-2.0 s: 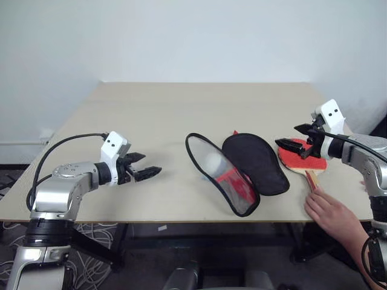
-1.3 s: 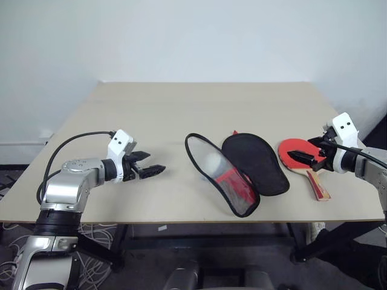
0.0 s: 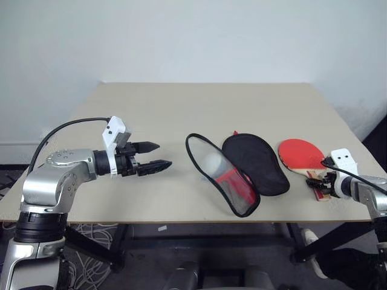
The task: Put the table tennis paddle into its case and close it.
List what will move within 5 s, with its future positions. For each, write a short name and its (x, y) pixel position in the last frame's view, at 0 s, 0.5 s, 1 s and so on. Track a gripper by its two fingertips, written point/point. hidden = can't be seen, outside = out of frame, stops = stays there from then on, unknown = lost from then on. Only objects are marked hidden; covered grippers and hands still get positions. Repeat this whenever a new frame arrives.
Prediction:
red table tennis paddle: (304, 165) (302, 152) (244, 150) (245, 155) (246, 156) (246, 159) (247, 159) (248, 159) (250, 159) (253, 161) (253, 161)
red and black paddle case: (238, 171) (236, 171) (233, 171) (232, 171) (233, 171) (234, 170) (235, 170) (242, 165) (252, 159) (256, 166) (256, 166)
left gripper: (160, 146)/(172, 163) (160, 145)/(172, 162) (161, 144)/(174, 161) (161, 144)/(174, 160) (160, 145)/(173, 161) (159, 147)/(172, 162) (158, 147)/(171, 163) (205, 149)/(209, 156) (240, 156)/(243, 161) (233, 192)/(241, 202) (249, 195)/(265, 209)
right gripper: (318, 176)/(306, 181) (313, 166)/(304, 169) (261, 166)/(253, 170) (261, 170)/(254, 174) (262, 168)/(254, 173) (270, 160)/(259, 166) (290, 133)/(270, 143) (325, 109)/(301, 124) (313, 129)/(298, 152) (304, 142)/(290, 166) (298, 145)/(284, 168)

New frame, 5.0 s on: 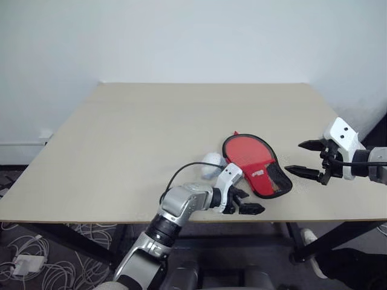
red table tennis paddle: (253, 161) (255, 161) (244, 165) (245, 165) (247, 166) (247, 167) (236, 183) (233, 197) stops
red and black paddle case: (256, 166) (257, 166) (247, 169) (248, 169) (250, 170) (250, 172) (236, 189) (233, 205) stops
blue and white plush keychain: (213, 166) (214, 166) (202, 169) (202, 169) (203, 169) (201, 169) (192, 166) (191, 167) stops
left gripper: (249, 195)/(265, 209) (268, 192)/(273, 196) (255, 177)/(258, 181) (254, 172)/(257, 176) (244, 181)/(247, 184) (242, 182)/(245, 185) (222, 202)/(225, 205) (218, 220)/(221, 223) (219, 220)/(222, 223) (222, 219)/(225, 222) (224, 213)/(228, 217)
right gripper: (298, 145)/(284, 168) (296, 147)/(281, 170) (295, 149)/(280, 170) (293, 147)/(278, 168) (292, 145)/(277, 166) (287, 146)/(272, 167) (281, 151)/(267, 173) (277, 152)/(264, 175) (275, 152)/(262, 174) (273, 151)/(260, 173) (267, 146)/(254, 167)

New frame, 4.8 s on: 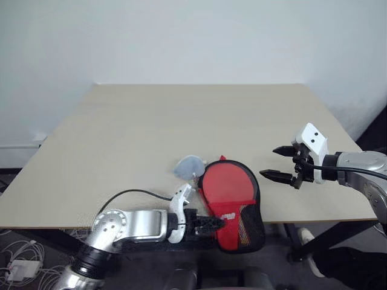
red table tennis paddle: (232, 197) (231, 197) (229, 197) (225, 197) (222, 198) (222, 197) (221, 195) (220, 193) (220, 192) stops
red and black paddle case: (232, 205) (231, 204) (229, 204) (225, 205) (222, 205) (222, 204) (222, 202) (221, 201) (221, 199) stops
blue and white plush keychain: (190, 167) (188, 167) (185, 168) (179, 170) (175, 174) (174, 175) (174, 172) (179, 164) (194, 154) (208, 143) (224, 138)
left gripper: (221, 220)/(225, 224) (228, 204)/(232, 207) (229, 200)/(233, 204) (226, 205)/(229, 209) (222, 206)/(225, 209) (221, 203)/(224, 207) (220, 200)/(224, 203) (220, 197)/(224, 200) (220, 196)/(223, 199) stops
right gripper: (272, 150)/(259, 172) (260, 139)/(247, 159) (231, 137)/(218, 155) (197, 145)/(185, 161) (188, 158)/(179, 174) (185, 164)/(178, 176) (184, 165)/(179, 172) (187, 160)/(182, 165) (196, 150)/(192, 155) (205, 140)/(202, 144) (219, 136)/(216, 140)

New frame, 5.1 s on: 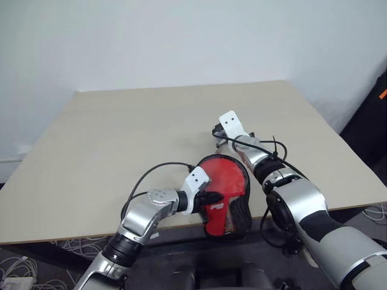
red table tennis paddle: (223, 190) (225, 190) (229, 190) (231, 190) (233, 190) (235, 190) stops
red and black paddle case: (223, 196) (225, 196) (229, 196) (231, 196) (233, 196) stops
blue and white plush keychain: (227, 138) (249, 143) (265, 153) (269, 161) (272, 168) (276, 173) (281, 175) (284, 180) (283, 182) (281, 184) (279, 188)
left gripper: (221, 194)/(224, 197) (222, 194)/(226, 197) (224, 194)/(227, 197) (225, 194)/(228, 197) (226, 194)/(229, 198) (227, 195)/(230, 198) (227, 195)/(231, 198) (228, 195)/(231, 198) (228, 194)/(231, 197) stops
right gripper: (223, 135)/(220, 140) (244, 140)/(241, 144) (265, 147)/(262, 152) (273, 157)/(268, 165) (280, 168)/(273, 178) (287, 170)/(279, 185) (288, 159)/(281, 174) (288, 163)/(281, 180) (285, 171)/(280, 184) (283, 176)/(279, 185) (282, 180)/(277, 190)

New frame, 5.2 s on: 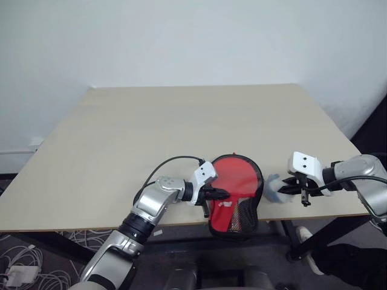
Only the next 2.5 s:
blue and white plush keychain: (279, 189) (281, 213) (283, 240) (278, 257) (261, 258) (250, 269)
left gripper: (227, 192)/(230, 196) (226, 191)/(229, 195) (225, 191)/(228, 195) (226, 190)/(229, 194) (216, 174)/(222, 185) (200, 154)/(210, 173)
right gripper: (282, 181)/(277, 191) (284, 204)/(281, 217) (286, 230)/(286, 245) (280, 247)/(283, 266) (270, 206)/(269, 230) (272, 159)/(267, 184)

